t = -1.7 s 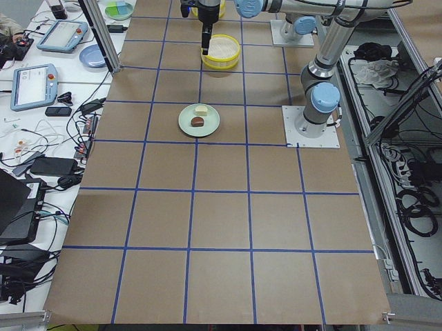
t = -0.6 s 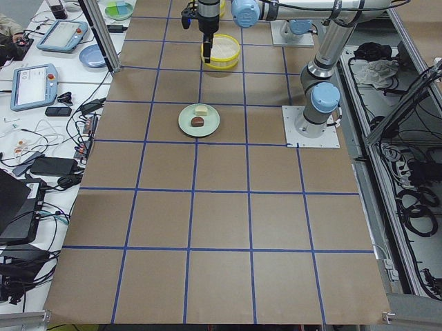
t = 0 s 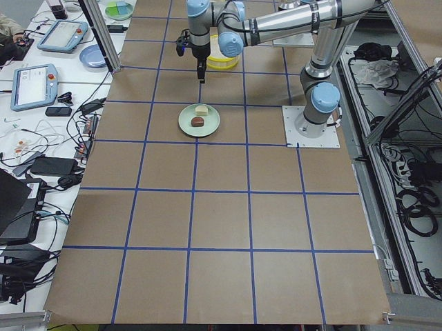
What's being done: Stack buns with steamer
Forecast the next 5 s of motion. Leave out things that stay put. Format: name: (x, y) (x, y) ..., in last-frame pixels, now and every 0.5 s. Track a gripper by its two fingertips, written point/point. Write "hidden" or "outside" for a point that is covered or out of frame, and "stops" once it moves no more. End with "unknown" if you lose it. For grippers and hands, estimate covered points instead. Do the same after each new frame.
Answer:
pale yellow bun: (201, 110) (201, 110) (201, 110) (201, 111) (201, 111) (202, 106) (201, 85) (201, 63) (206, 56) (212, 55) (219, 53)
yellow steamer basket: (208, 8) (208, 8) (208, 7) (207, 6) (207, 4) (207, 4) (210, 5) (212, 6) (212, 10) (211, 14) (210, 18)
robot's left gripper: (202, 84)/(204, 71) (201, 102)/(202, 88) (202, 107)/(203, 96) (202, 111)/(204, 100) (203, 112)/(204, 105) (203, 110)/(203, 109) (196, 91)/(196, 90) (204, 56)/(204, 55) (218, 44)/(218, 43) (224, 50)/(224, 48) (222, 55)/(221, 44)
robot's right gripper: outside outside outside outside outside outside (217, 1)/(217, 1) (217, 2)/(217, 1) (217, 3)/(218, 2) (218, 5)/(218, 4) (218, 10)/(219, 9)

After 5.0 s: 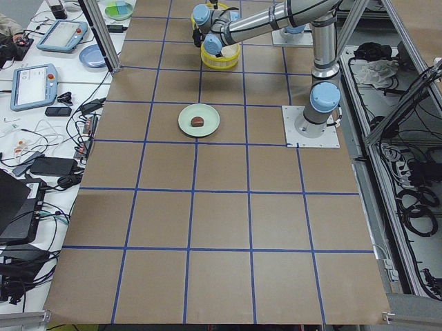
brown bun: (198, 121) (198, 121) (198, 121) (198, 121) (198, 121) (198, 121) (197, 121) (193, 114) (199, 89) (208, 57) (217, 39)
yellow steamer basket: (210, 18) (216, 25) (221, 32) (220, 36) (220, 38) (221, 39) stops
robot's left gripper: (221, 56)/(220, 44) (202, 73)/(202, 59) (193, 102)/(195, 88) (195, 120)/(197, 105) (197, 126)/(198, 111) (198, 126)/(198, 112) (198, 122)/(198, 118) (193, 114)/(193, 112) (192, 81)/(192, 79) (207, 48)/(207, 46) (222, 40)/(222, 38)
robot's right gripper: (218, 11)/(219, 10) (221, 20)/(221, 19) (222, 24)/(222, 23) (220, 27)/(220, 27) (220, 29)/(220, 28) (221, 30)/(221, 29) (221, 31)/(221, 30) (221, 32)/(221, 30) (215, 23)/(214, 18) outside outside

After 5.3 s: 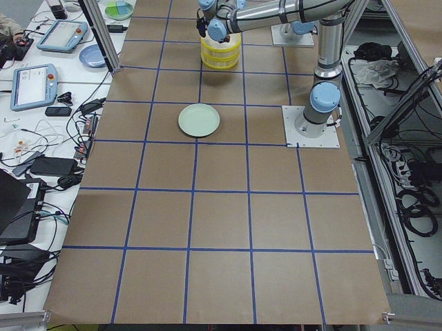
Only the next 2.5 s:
robot's left gripper: (225, 41)/(225, 39) (225, 45)/(222, 32) (214, 51)/(210, 37) (199, 50)/(197, 37) (197, 53)/(198, 40) (203, 58)/(204, 45)

